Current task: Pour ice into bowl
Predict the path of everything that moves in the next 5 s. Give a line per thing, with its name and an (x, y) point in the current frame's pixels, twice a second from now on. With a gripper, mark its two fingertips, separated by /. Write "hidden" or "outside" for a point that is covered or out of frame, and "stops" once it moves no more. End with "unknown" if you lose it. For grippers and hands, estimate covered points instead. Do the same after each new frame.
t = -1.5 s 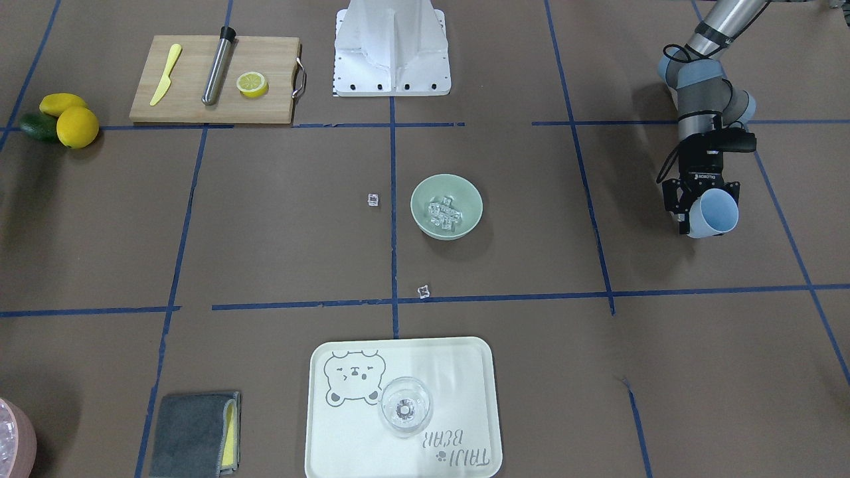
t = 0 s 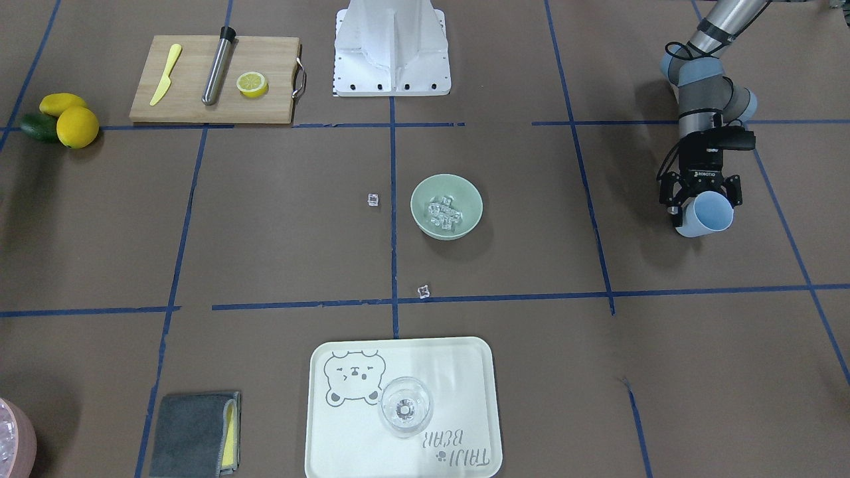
robot's left gripper: (722, 229)/(679, 228) (731, 224)/(688, 222) (751, 209)/(707, 206) (744, 208)/(694, 202) (793, 227)/(732, 218) (849, 238)/(782, 227) outside/(833, 220) outside outside outside outside
robot's right gripper: outside outside outside outside outside outside outside outside outside (155, 182)/(98, 202) (307, 170)/(252, 183)

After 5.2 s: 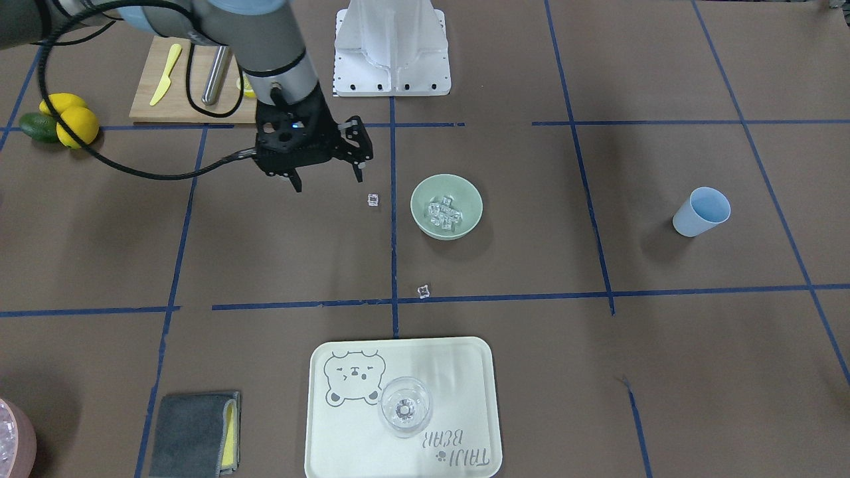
green bowl with ice: (446, 207) (446, 207) (446, 207) (446, 207) (445, 202) (410, 192) (305, 188) (222, 189) (178, 200) (133, 212) (103, 219)
robot's right gripper: (358, 177)/(303, 186) (436, 202)/(386, 205) (438, 206)/(394, 208) (425, 208)/(397, 209) (414, 205)/(412, 205) (394, 185)/(392, 186) (296, 176)/(293, 177) (152, 200)/(149, 200) (88, 214)/(85, 215) (72, 227)/(69, 228) (76, 225)/(45, 237)

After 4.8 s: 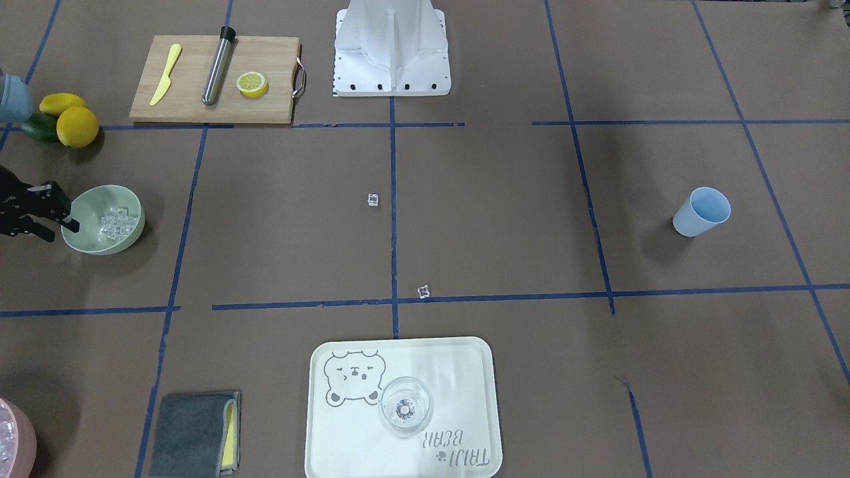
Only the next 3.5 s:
robot's right gripper: (80, 226)/(59, 234) (54, 225)/(5, 240) outside outside outside outside outside outside

